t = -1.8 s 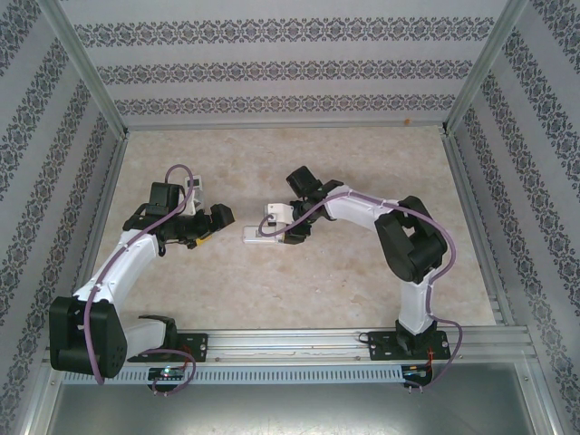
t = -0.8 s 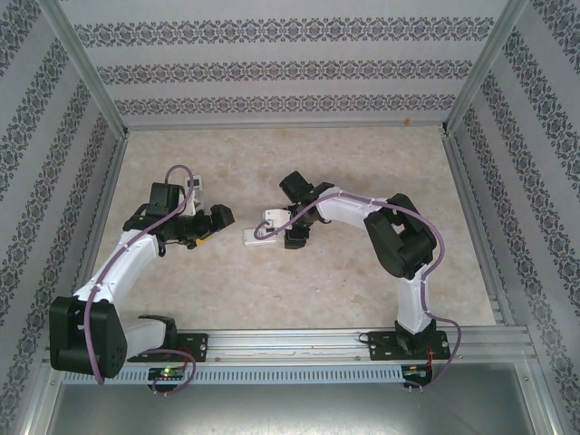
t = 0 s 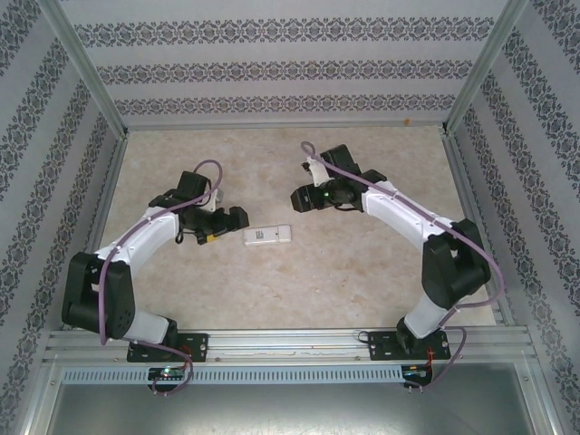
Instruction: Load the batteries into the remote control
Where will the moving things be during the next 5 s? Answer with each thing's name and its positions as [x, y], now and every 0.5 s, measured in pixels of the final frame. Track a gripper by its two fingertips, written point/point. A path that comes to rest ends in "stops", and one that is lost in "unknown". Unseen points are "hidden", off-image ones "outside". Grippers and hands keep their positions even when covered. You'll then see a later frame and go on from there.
robot's left gripper: [221, 235]/[246, 226] [227, 232]/[252, 223] [229, 231]/[254, 222] [228, 233]/[253, 224] [231, 249]/[256, 244] [231, 249]/[249, 246] stops
robot's right gripper: [294, 203]/[311, 198] [284, 226]/[296, 228] [283, 232]/[293, 233] [283, 233]/[290, 234] [284, 230]/[293, 232] [288, 224]/[298, 227] [288, 224]/[296, 227] [292, 233]/[302, 236] [284, 222]/[299, 224] [280, 227]/[296, 227] [281, 229]/[293, 230]

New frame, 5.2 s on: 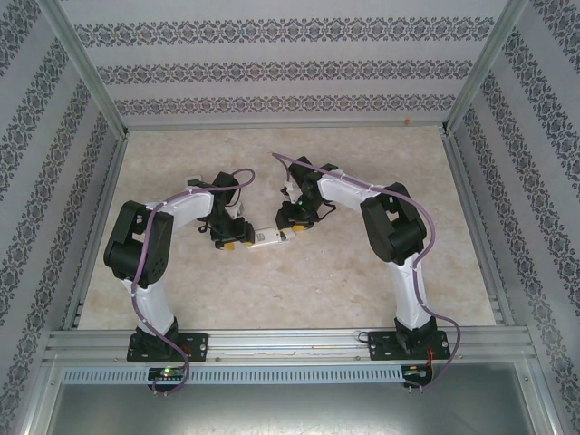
robot's right gripper: [281, 229]/[292, 230] [287, 224]/[299, 223] [284, 230]/[297, 230] [281, 232]/[294, 232] [280, 232]/[294, 232] [281, 229]/[294, 230] [282, 226]/[294, 227] [281, 228]/[294, 229] [280, 227]/[297, 228] [292, 224]/[304, 226] [286, 232]/[298, 233]

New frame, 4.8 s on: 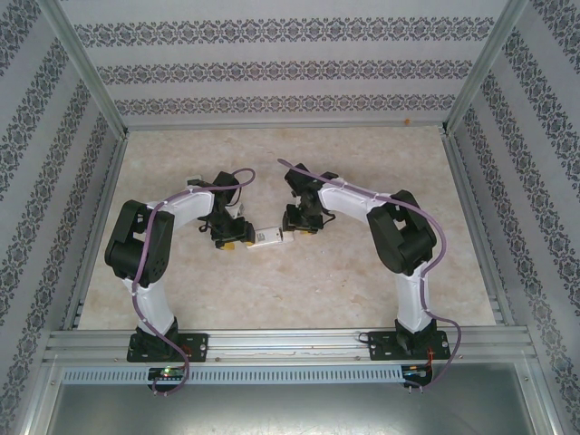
white remote control: [269, 237] [268, 237] [267, 237] [267, 237] [267, 237] [266, 235] [261, 230] [240, 230] [230, 234] [217, 231] [219, 221]
white battery cover: [288, 235] [286, 235] [283, 235] [283, 235] hidden hidden hidden [252, 242] [239, 246] [223, 246] hidden
robot's left gripper: [234, 247]/[251, 244] [234, 247]/[251, 244] [235, 247]/[251, 244] [233, 238]/[257, 232] [205, 219]/[230, 205] [193, 234]/[218, 216] [193, 238]/[217, 218] [221, 224]/[233, 208] [227, 219]/[229, 215] [212, 220]/[217, 217] [213, 208]/[219, 208]
robot's right gripper: [289, 230]/[301, 232] [285, 232]/[298, 234] [278, 235]/[288, 236] [280, 225]/[299, 220] [269, 240]/[274, 219] [271, 251]/[273, 230] [268, 245]/[271, 233] [239, 234]/[247, 227] [227, 235]/[236, 231] [237, 225]/[252, 222] [286, 245]/[307, 247]

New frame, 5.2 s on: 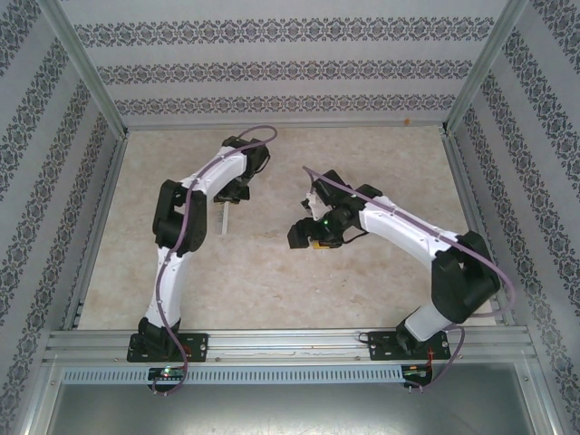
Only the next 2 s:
robot's left gripper: [218, 202]/[223, 203] [227, 193]/[241, 194] [197, 181]/[232, 179] [155, 226]/[188, 224] [171, 209]/[201, 209]
robot's right gripper: [293, 246]/[314, 247] [310, 247]/[332, 248] [379, 223]/[410, 231] [377, 203]/[407, 206] [376, 198]/[407, 199]

